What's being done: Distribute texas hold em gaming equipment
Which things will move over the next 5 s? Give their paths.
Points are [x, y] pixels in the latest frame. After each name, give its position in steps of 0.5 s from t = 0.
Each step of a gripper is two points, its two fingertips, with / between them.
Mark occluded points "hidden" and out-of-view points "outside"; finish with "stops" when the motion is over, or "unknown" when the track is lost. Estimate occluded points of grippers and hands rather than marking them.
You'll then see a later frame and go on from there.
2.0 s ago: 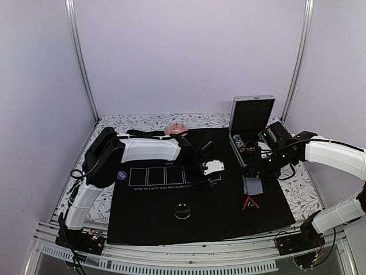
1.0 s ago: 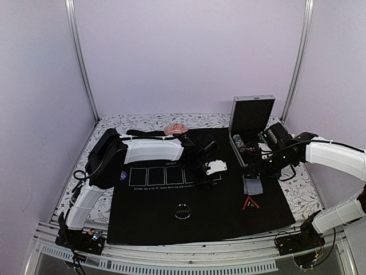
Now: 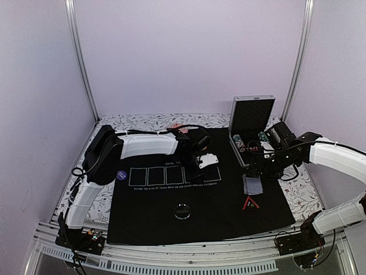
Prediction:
red poker chip stack: [201, 179] [178, 163] [166, 151] stops
left gripper: [198, 183]/[204, 178] [175, 167]/[181, 162] [163, 154]/[169, 149] [162, 154]/[170, 149] [162, 149]/[171, 145] [164, 136]/[171, 131] [145, 155]/[154, 146] [144, 158]/[153, 149] [145, 161]/[154, 152] stops
right gripper: [250, 176]/[248, 167] [250, 176]/[249, 167] [250, 177]/[249, 167] [250, 176]/[248, 166] [247, 161]/[245, 151] [243, 130]/[240, 118] [243, 143]/[234, 134] [259, 144]/[263, 139] [261, 145]/[268, 142] stops

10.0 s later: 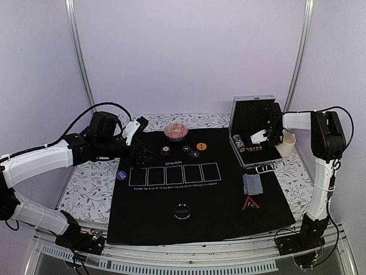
green poker chips: [264, 140] [252, 135] [209, 117] [188, 136] [174, 180] [158, 201] [159, 204] stops
left gripper: [146, 163]/[156, 155] [145, 161]/[156, 152] [143, 155]/[153, 147] [142, 153]/[152, 145] [144, 157]/[154, 150] [146, 169]/[152, 163] [154, 202]/[159, 191] [158, 213]/[162, 200] [159, 213]/[163, 202] [160, 213]/[164, 202] [161, 211]/[165, 201]
right gripper: [261, 143]/[267, 140] [249, 138]/[255, 134] [205, 124]/[210, 114] [187, 141]/[188, 131] [173, 185]/[172, 174] [157, 206]/[156, 195] [160, 209]/[157, 199] [161, 209]/[158, 199] stops

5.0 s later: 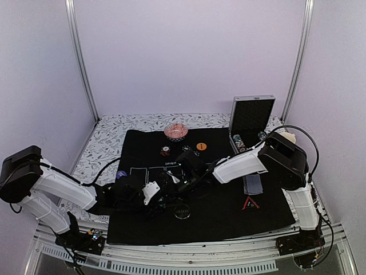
right gripper: [163, 207]/[157, 197] [167, 202]/[161, 191] [169, 195]/[162, 185] [177, 190]/[170, 179] [189, 184]/[184, 173] [198, 181]/[194, 170] [201, 182]/[197, 170] [204, 183]/[201, 171] stops

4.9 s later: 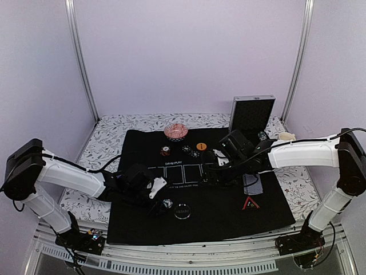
green poker chips: [162, 206] [155, 210] [152, 211] [150, 213] [148, 214] [142, 223] [138, 227] stops
left gripper: [160, 213]/[166, 203] [160, 213]/[168, 204] [164, 213]/[172, 204] [161, 213]/[170, 203] [158, 213]/[168, 202] [146, 215]/[157, 205] [138, 216]/[149, 204] [140, 210]/[153, 199] [137, 190]/[150, 177] [133, 176]/[146, 161] [133, 174]/[146, 159]
right gripper: [204, 184]/[201, 173] [204, 184]/[201, 173] [204, 184]/[201, 173] [207, 186]/[204, 175] [209, 188]/[206, 177] [210, 188]/[207, 177] [210, 188]/[207, 177] [211, 187]/[208, 175] [223, 182]/[228, 173] [242, 182]/[259, 183] [243, 186]/[264, 187]

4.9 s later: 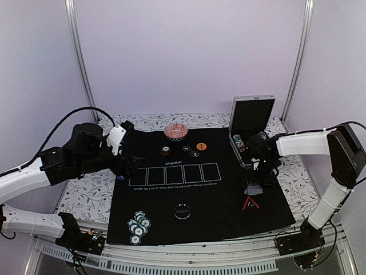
deck of playing cards: [252, 184] [252, 184] [250, 183] [238, 174] [200, 169] [168, 178] [157, 186] [153, 187] [151, 188] stops
left gripper: [133, 174]/[146, 159] [133, 175]/[146, 160] [133, 175]/[146, 161] [131, 173]/[144, 159] [136, 174]/[146, 163] [141, 179]/[148, 169] [146, 185]/[151, 174] [148, 187]/[152, 177] [149, 189]/[152, 179] [150, 190]/[153, 184] [151, 191]/[153, 186]
right gripper: [244, 186]/[264, 187] [243, 186]/[263, 186] [243, 186]/[258, 185] [231, 177]/[245, 174] [197, 174]/[199, 167] [168, 184]/[164, 175] [155, 192]/[152, 182] [153, 193]/[149, 183] [150, 193]/[147, 184] stops

